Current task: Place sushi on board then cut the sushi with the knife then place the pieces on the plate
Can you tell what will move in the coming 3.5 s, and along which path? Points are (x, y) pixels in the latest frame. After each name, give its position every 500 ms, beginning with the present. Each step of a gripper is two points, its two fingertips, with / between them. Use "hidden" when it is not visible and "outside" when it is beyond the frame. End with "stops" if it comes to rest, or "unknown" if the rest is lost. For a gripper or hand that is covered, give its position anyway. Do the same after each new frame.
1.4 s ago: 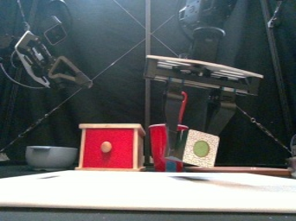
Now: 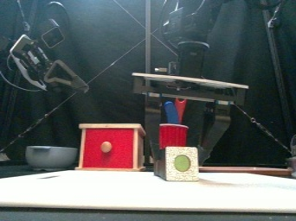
left gripper: (88, 88)/(86, 92) (88, 89)/(85, 93) (87, 90)/(84, 94) (87, 91)/(85, 95) (87, 93)/(85, 97) (87, 95)/(84, 99) stops
right gripper: (158, 174)/(192, 172) (161, 132)/(178, 127) (163, 90)/(163, 82) (174, 77)/(163, 70) (175, 90)/(173, 86) (175, 100)/(177, 99) (175, 107)/(175, 105) (175, 111)/(173, 108)

